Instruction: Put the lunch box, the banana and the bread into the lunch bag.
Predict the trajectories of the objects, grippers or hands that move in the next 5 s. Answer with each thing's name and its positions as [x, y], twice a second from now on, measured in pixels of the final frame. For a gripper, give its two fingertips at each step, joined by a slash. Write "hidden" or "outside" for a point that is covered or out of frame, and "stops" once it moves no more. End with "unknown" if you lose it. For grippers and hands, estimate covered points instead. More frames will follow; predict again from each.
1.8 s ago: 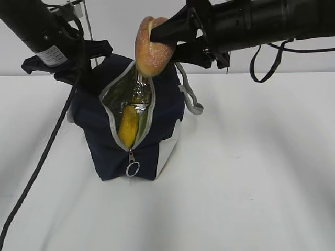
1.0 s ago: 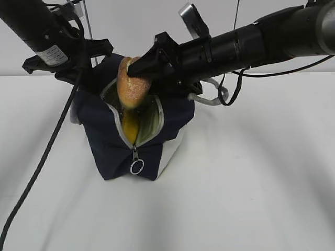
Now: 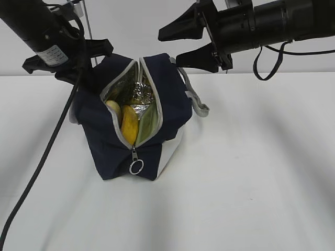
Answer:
bread roll: [115, 116] [115, 116] [115, 116] [117, 117] [156, 132] hidden hidden hidden hidden hidden hidden
navy zippered lunch bag: [133, 115] [133, 115] [133, 114] [134, 114] [167, 114] [177, 118] [176, 118] [176, 119] [179, 123] [188, 124] [189, 124]
yellow banana: [130, 124] [130, 124] [129, 126] [130, 127] [167, 132] [174, 134] [172, 134] [171, 135] [178, 139] [187, 143] hidden
robot's left gripper: [98, 89]/[98, 89] [98, 89]/[98, 89] [98, 89]/[98, 89] [102, 88]/[102, 88] [136, 93]/[136, 93] [147, 85]/[147, 85] [146, 87]/[146, 87] [145, 91]/[147, 91] [124, 79]/[142, 76] [114, 67]/[131, 66] [89, 94]/[106, 94]
robot's right gripper: [158, 40]/[172, 62] [171, 72]/[189, 82] [166, 92]/[176, 99] [168, 92]/[168, 92] [187, 75]/[187, 75] [203, 86]/[203, 86] [203, 86]/[203, 86] [200, 85]/[203, 86] [191, 74]/[204, 80] [207, 55]/[222, 60] [234, 85]/[250, 87]

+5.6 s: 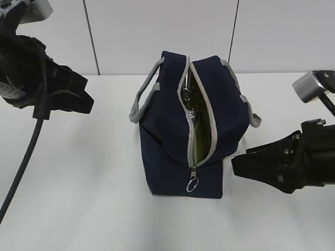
robot's left gripper: [78, 105]/[92, 107] [78, 105]/[92, 106] [78, 106]/[92, 108] [79, 111]/[92, 113] [79, 113]/[91, 115] [79, 114]/[91, 116] [79, 114]/[91, 116] [79, 115]/[90, 117] stops
robot's right gripper: [234, 169]/[245, 159] [230, 136]/[243, 136] [224, 163]/[235, 156] [207, 207]/[214, 193] [197, 208]/[203, 189] [193, 200]/[200, 181] [190, 217]/[196, 197] [187, 208]/[193, 189] [186, 208]/[192, 188] [185, 206]/[191, 187] [181, 202]/[186, 183]

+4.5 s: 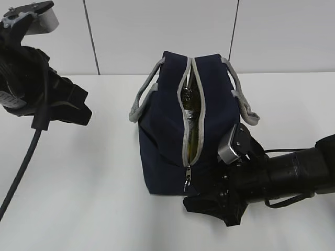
navy zippered lunch bag: [187, 123] [184, 122] [185, 122] [185, 122] [184, 121] [184, 119] stops
robot's right gripper: [185, 207]/[191, 187] [181, 202]/[187, 183] [182, 202]/[188, 183] [180, 209]/[185, 190] [178, 203]/[184, 185] [180, 200]/[186, 183] [179, 199]/[185, 182] [175, 196]/[180, 180] [179, 193]/[182, 186] [183, 193]/[186, 187] [181, 187]/[185, 179]

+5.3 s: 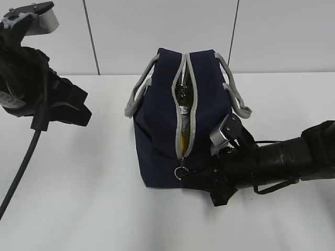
navy zippered lunch bag: [182, 118] [182, 118] [182, 118] [182, 118] [183, 118] [184, 115] [183, 113] stops
robot's left gripper: [78, 117]/[90, 119] [78, 119]/[89, 121] [77, 120]/[89, 122] [77, 120]/[89, 122] [77, 120]/[89, 122] [77, 120]/[89, 122] [78, 119]/[89, 121] [82, 111]/[94, 112] [110, 77]/[122, 73] [129, 78]/[140, 74] [150, 81]/[162, 78]
robot's right gripper: [182, 184]/[183, 182] [181, 183]/[181, 183] [193, 188]/[193, 188] [195, 181]/[195, 181] [194, 164]/[194, 164] [187, 144]/[187, 144] [189, 113]/[189, 113] [191, 74]/[191, 74] [192, 60]/[192, 60] [186, 71]/[186, 71] [183, 75]/[183, 75]

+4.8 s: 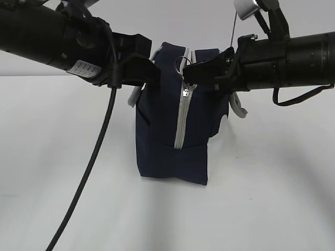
navy zippered lunch bag: [180, 112] [180, 112] [180, 112] [180, 113] [180, 114] [179, 119] [174, 125] [170, 130] [166, 135] [163, 140] [159, 145]
robot's left gripper: [149, 78]/[161, 75] [152, 90]/[164, 88] [155, 94]/[163, 92] [160, 97]/[160, 97] [161, 101]/[162, 101] [163, 108]/[163, 108] [161, 110]/[161, 110] [156, 123]/[156, 123] [149, 133]/[149, 133] [144, 147]/[145, 147] [140, 144]/[140, 144]
robot's right gripper: [183, 75]/[183, 75] [182, 75]/[182, 75] [182, 75]/[182, 75] [181, 68]/[181, 68] [187, 54]/[187, 54] [199, 40]/[199, 40] [190, 36]/[190, 36] [179, 43]/[179, 43] [173, 47]/[173, 47] [170, 48]/[170, 48] [170, 59]/[170, 59]

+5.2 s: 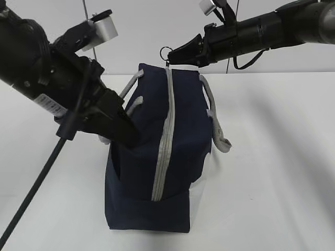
robot's left gripper: [137, 141]/[140, 142] [103, 86]/[126, 71] [117, 78]/[137, 63] [130, 76]/[148, 63] [140, 79]/[149, 74] [144, 76]/[146, 76] [146, 76]/[147, 75] [146, 76]/[147, 76] [147, 78]/[148, 78] [149, 79]/[150, 79] [152, 78]/[153, 78]
robot's right gripper: [169, 59]/[169, 59] [169, 61]/[169, 61] [170, 63]/[170, 63] [170, 63]/[170, 63] [170, 63]/[170, 63] [172, 63]/[172, 63] [174, 75]/[174, 75] [170, 59]/[170, 59] [169, 58]/[169, 58] [170, 76]/[170, 76] [172, 86]/[172, 86]

